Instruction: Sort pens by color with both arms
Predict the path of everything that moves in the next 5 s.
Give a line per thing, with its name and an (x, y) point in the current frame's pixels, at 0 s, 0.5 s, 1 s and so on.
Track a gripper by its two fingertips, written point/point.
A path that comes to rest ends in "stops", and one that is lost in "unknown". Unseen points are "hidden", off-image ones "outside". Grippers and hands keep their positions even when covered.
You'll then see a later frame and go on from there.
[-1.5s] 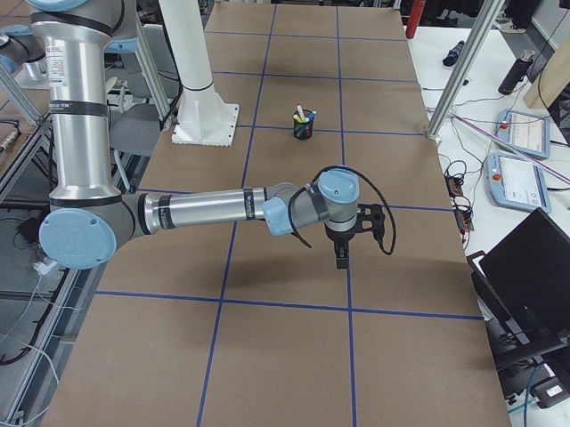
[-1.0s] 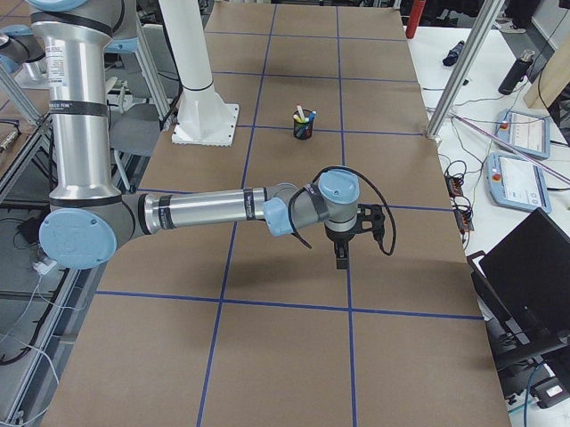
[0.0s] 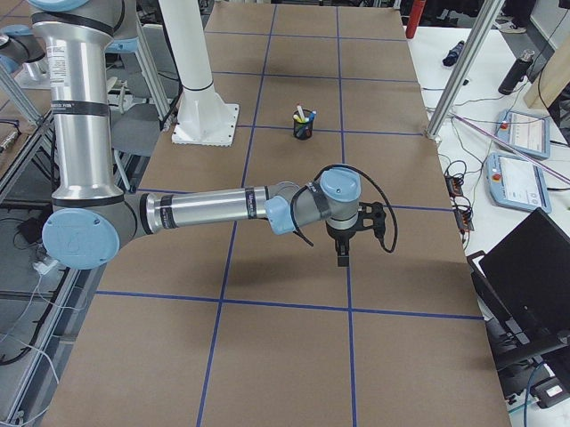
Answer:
robot's right gripper: (341, 234)/(342, 263) (338, 222)/(341, 249) (333, 183)/(336, 208) (339, 137)/(337, 158) (334, 105)/(329, 123) (326, 90)/(322, 105) (322, 82)/(320, 96) (322, 81)/(320, 97) (321, 87)/(323, 101) (316, 93)/(320, 105) (316, 103)/(318, 110)

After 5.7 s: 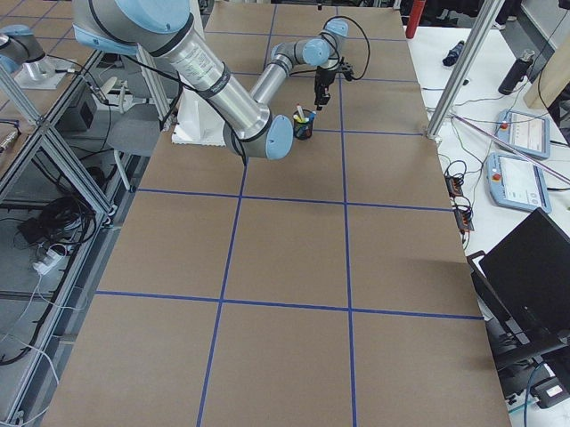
blue pen: (307, 122) (307, 122) (307, 122) (307, 122) (311, 121) (332, 115) (354, 108) (372, 111) (386, 124) (385, 133) (379, 141)
robot's right gripper: (317, 105)/(318, 108) (317, 103)/(321, 112) (315, 107)/(319, 115) (314, 113)/(316, 116) (314, 108)/(315, 110) (324, 85)/(326, 88) (351, 77)/(353, 79) (376, 98)/(377, 101) (384, 110)/(386, 113) (389, 122)/(390, 124) (375, 127)/(375, 129)

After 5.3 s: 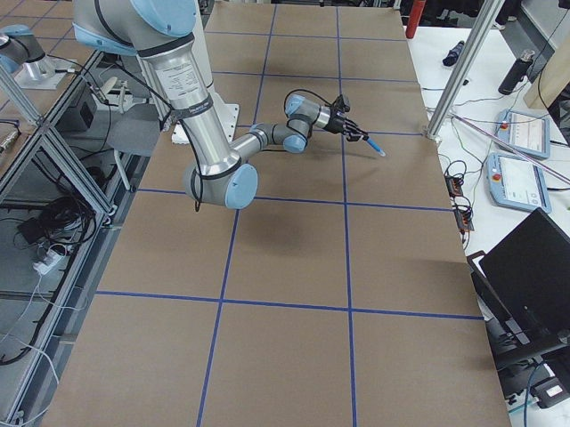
blue pen: (375, 146) (375, 146) (376, 148) (373, 152) (370, 156) (370, 157) (370, 157) (370, 157) (370, 157) hidden hidden
robot's left gripper: outside/(323, 4) outside/(323, 4) outside/(323, 3) outside/(323, 3) outside/(323, 3) outside/(323, 3) outside/(324, 3) outside/(328, 3) (331, 20)/(334, 23) (320, 58)/(324, 60) (305, 80)/(308, 83)
robot's right gripper: (368, 135)/(369, 138) (367, 136)/(368, 138) (369, 137)/(370, 139) (369, 138)/(370, 141) (365, 129)/(369, 142) (355, 106)/(361, 122) (344, 89)/(347, 110) (349, 104)/(352, 126) (355, 136)/(356, 160) (361, 172)/(364, 198) (362, 190)/(366, 217)

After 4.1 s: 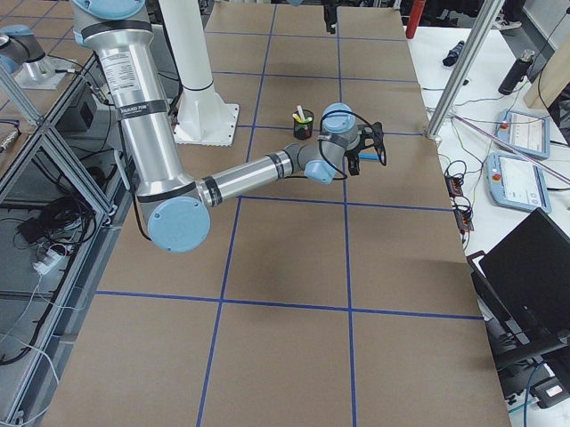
white marker with red cap: (303, 120) (303, 120) (303, 120) (303, 120) (303, 120) (303, 120) (303, 120) (303, 120) (310, 111) (321, 96) (334, 85)
robot's left gripper: (330, 28)/(334, 30) (317, 63)/(320, 65) (302, 84)/(305, 88) (302, 95)/(305, 99) (302, 98)/(306, 102) (300, 101)/(303, 105) (300, 104)/(302, 107) (301, 106)/(302, 108) (301, 103)/(302, 104) (311, 85)/(312, 85) (334, 70)/(336, 70)
robot's right gripper: (356, 144)/(357, 168) (362, 178)/(365, 204) (362, 192)/(366, 219) (359, 198)/(362, 224) (359, 199)/(362, 226) (359, 202)/(362, 228) stops

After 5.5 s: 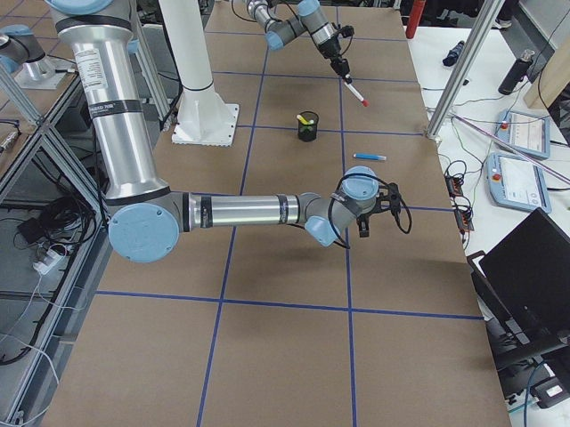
white marker with red cap: (355, 93) (375, 121) (374, 129) (370, 134) (366, 140) stops
robot's left gripper: (354, 89)/(356, 90) (368, 114)/(370, 114) (367, 123)/(369, 124) (361, 128)/(363, 130) (360, 129)/(363, 130) (360, 121)/(367, 125) (358, 90)/(364, 91) (355, 54)/(359, 56) (352, 34)/(355, 36) stops
robot's right gripper: (361, 203)/(364, 230) (361, 207)/(365, 233) (358, 209)/(361, 235) (356, 206)/(358, 232) (358, 205)/(360, 231) (360, 201)/(362, 226) (365, 163)/(362, 188) (345, 127)/(338, 148) (326, 110)/(321, 129) (313, 115)/(312, 132) (311, 117)/(312, 129)

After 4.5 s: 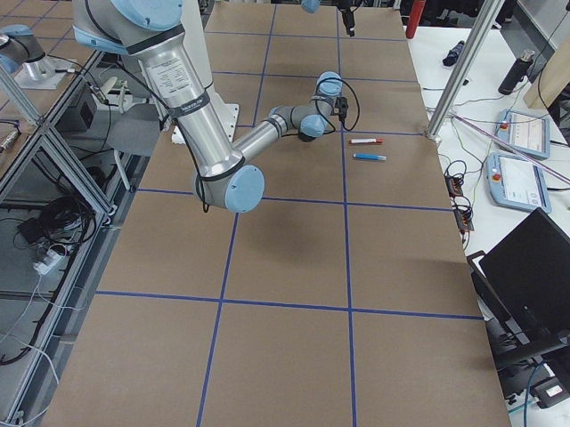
green pen: hidden hidden (307, 127) (307, 127) (307, 127) (307, 127) (307, 127) (307, 127) (307, 127) (307, 127) (323, 115)
robot's right gripper: (313, 115)/(312, 132) (311, 117)/(312, 129) (313, 113)/(314, 125) (311, 114)/(313, 125) (310, 116)/(311, 126) (310, 116)/(311, 124) (311, 116)/(312, 123) (312, 116)/(313, 123) (312, 117)/(313, 124) (312, 119)/(313, 122) (321, 106)/(322, 110)

